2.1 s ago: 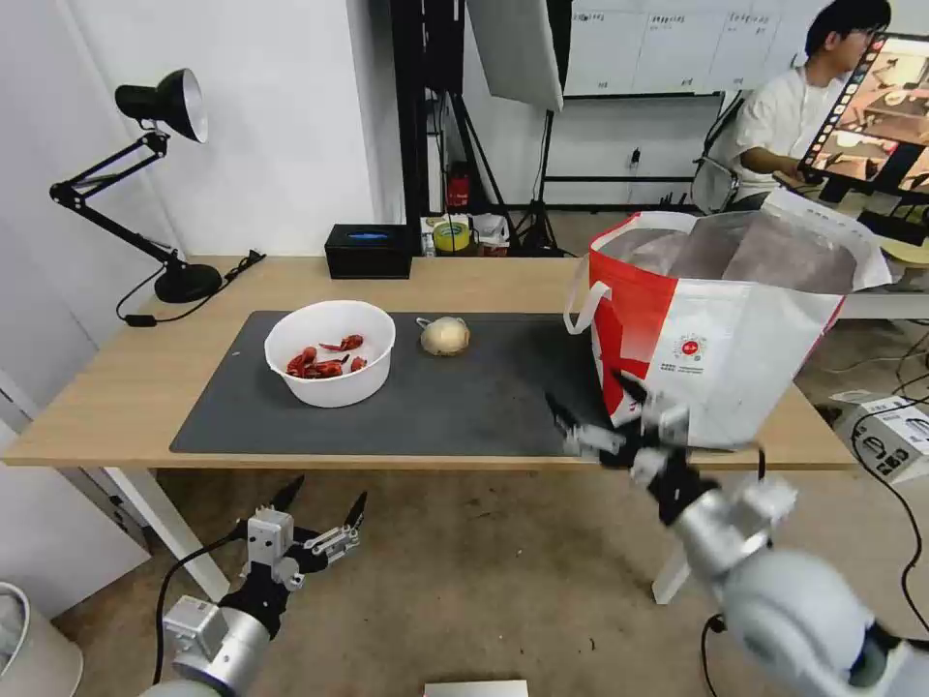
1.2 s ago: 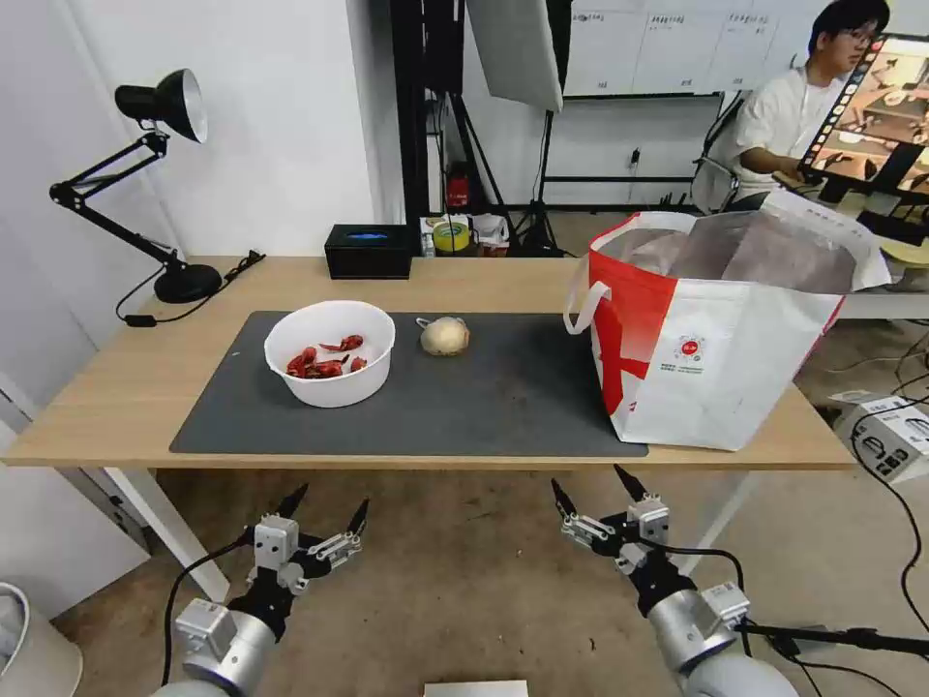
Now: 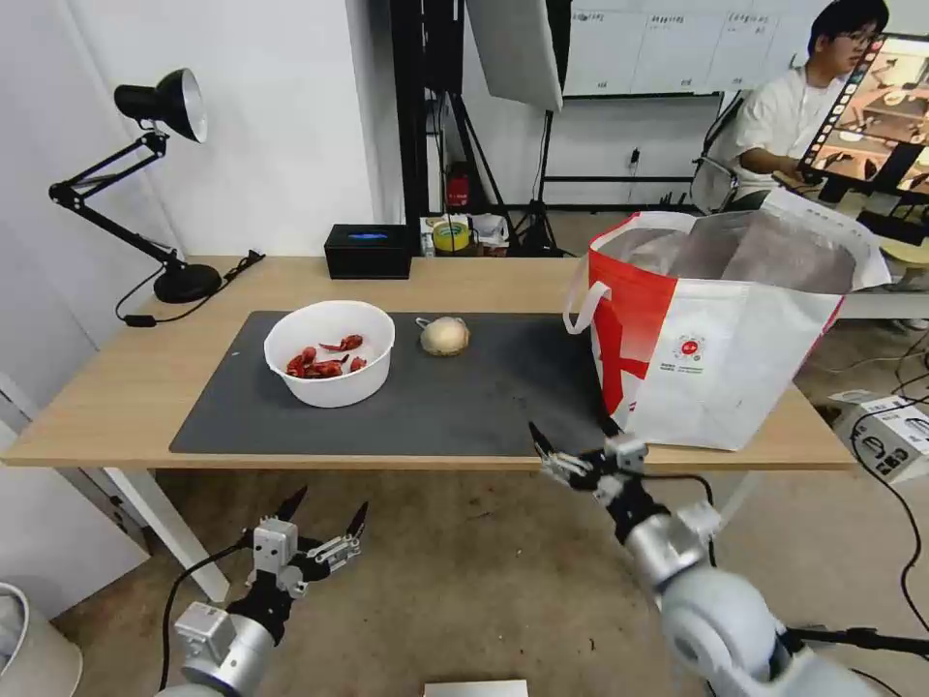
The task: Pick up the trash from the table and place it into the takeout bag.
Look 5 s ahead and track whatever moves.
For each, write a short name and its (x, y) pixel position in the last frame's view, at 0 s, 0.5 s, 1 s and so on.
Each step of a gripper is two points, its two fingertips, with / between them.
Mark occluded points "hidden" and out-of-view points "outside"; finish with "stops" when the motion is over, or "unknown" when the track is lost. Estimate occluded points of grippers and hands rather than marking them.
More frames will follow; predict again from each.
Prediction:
beige crumpled trash ball: (444, 337) (444, 337) (444, 337) (444, 337) (443, 336) (440, 335) (458, 319) (510, 283) (563, 247) (676, 191) (728, 205)
robot's left gripper: (303, 491)/(367, 505) (296, 497)/(360, 510) (292, 503)/(355, 514) (293, 506)/(355, 516) (290, 504)/(352, 514) (292, 504)/(354, 513) (291, 506)/(353, 516) (294, 508)/(358, 518) (304, 509)/(369, 521) (315, 506)/(381, 520) (318, 505)/(384, 519)
robot's right gripper: (596, 422)/(537, 438) (531, 359)/(478, 377) (481, 308)/(432, 319) (465, 308)/(419, 320) (463, 315)/(419, 329) (460, 324)/(416, 338) (451, 333)/(429, 340) (461, 325)/(457, 326) (530, 272)/(526, 273) (670, 171)/(664, 173) (730, 202)/(724, 203)

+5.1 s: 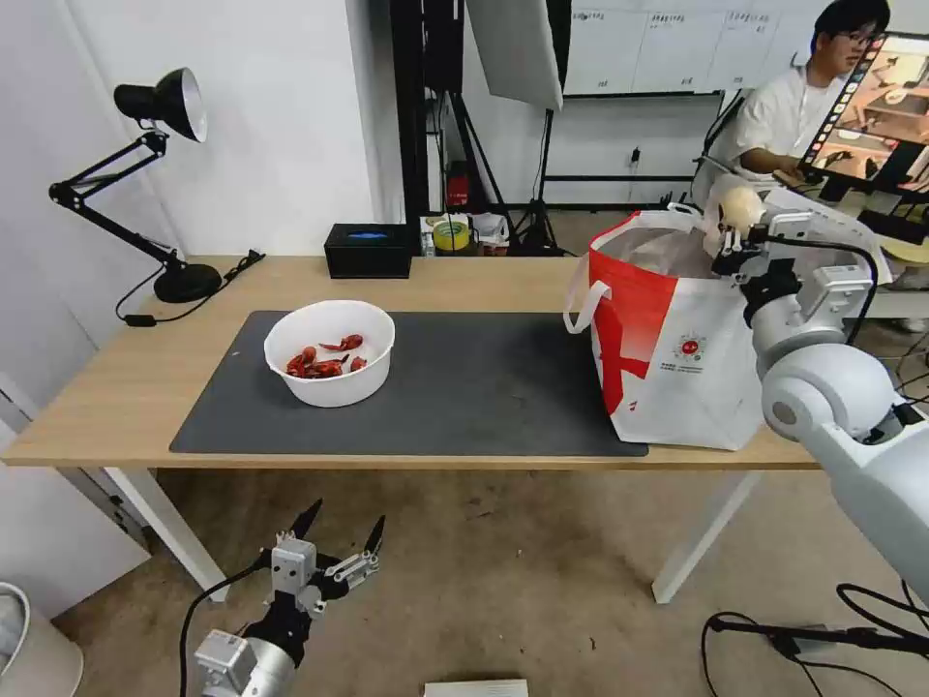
robot's left gripper: (318, 504)/(384, 519) (319, 503)/(385, 518) (313, 499)/(381, 515) (309, 498)/(377, 513) (294, 497)/(364, 510) (296, 497)/(365, 510) (299, 500)/(367, 513) (300, 501)/(369, 515) (288, 481)/(356, 492) (229, 371)/(294, 365) (233, 353)/(289, 336)
robot's right gripper: (731, 209)/(725, 209) (768, 220)/(718, 223) (782, 218)/(700, 225) (697, 217)/(622, 231) (611, 325)/(548, 344) (601, 406)/(540, 424) (614, 451)/(551, 463) (615, 473)/(552, 485) stops

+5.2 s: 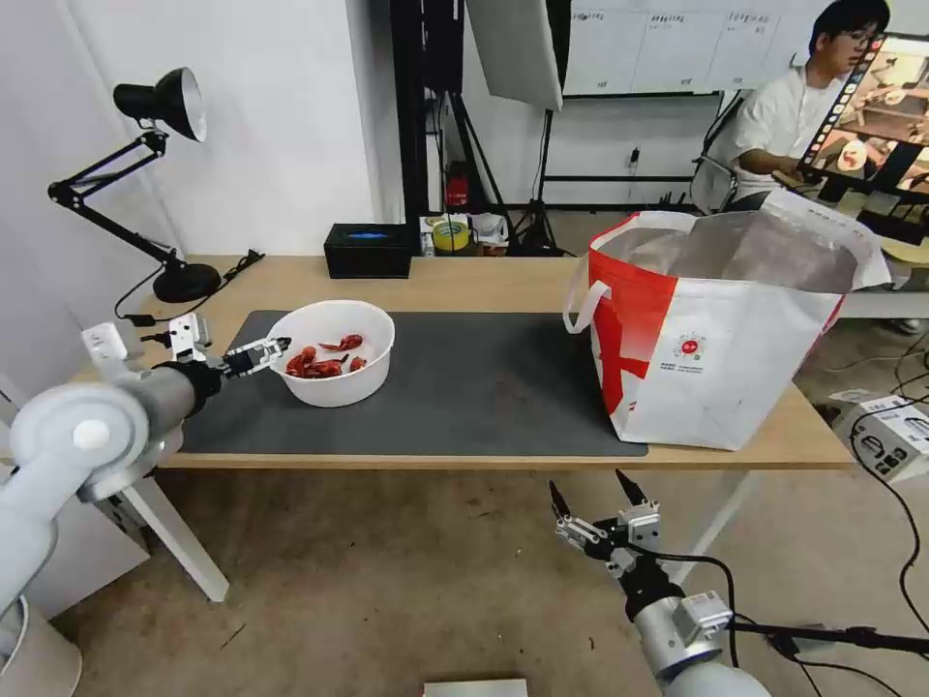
white bowl with crayfish shells: (330, 353) (330, 353) (330, 353) (330, 353) (331, 353) (344, 359) (353, 360) (391, 311) (470, 238) (569, 179) (645, 177)
robot's left gripper: (235, 359)/(290, 339) (244, 368)/(298, 347) (258, 372)/(310, 352) (267, 369)/(318, 350) (277, 368)/(309, 358) (291, 369)/(295, 368) (299, 367)/(299, 367) (327, 296)/(327, 296) (404, 228)/(404, 228) (490, 163)/(490, 163) (566, 161)/(566, 161)

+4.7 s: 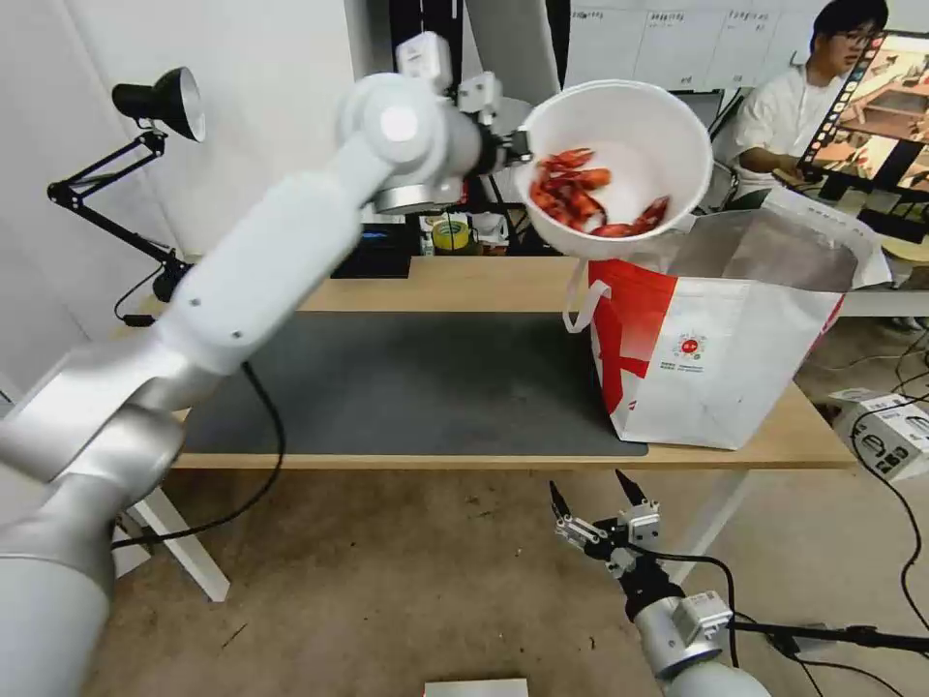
white bowl with crayfish shells: (613, 170) (666, 181) (689, 197) hidden hidden hidden hidden hidden hidden hidden hidden
robot's left gripper: (529, 155)/(530, 155) (586, 168)/(586, 168) (612, 179)/(612, 179) (617, 191)/(618, 191) (620, 223)/(621, 223) (608, 233)/(623, 235) (588, 223)/(643, 229) (554, 191)/(625, 192) (474, 202)/(538, 206) (369, 236)/(430, 237) (277, 316)/(339, 319)

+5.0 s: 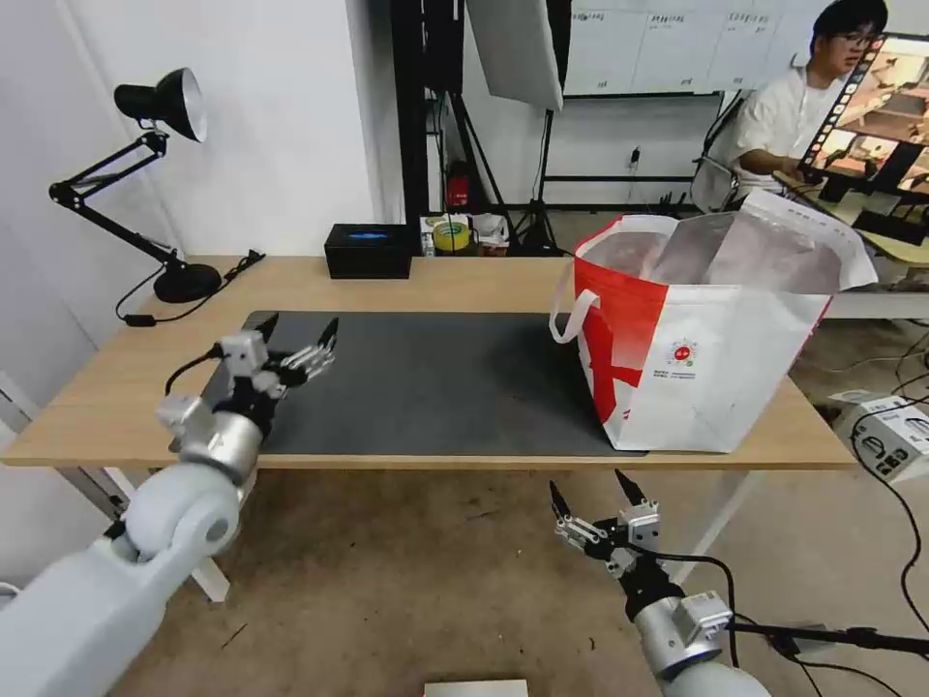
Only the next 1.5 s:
robot's left gripper: (277, 316)/(339, 319) (246, 365)/(311, 368) (227, 426)/(294, 427) (230, 463)/(297, 461)

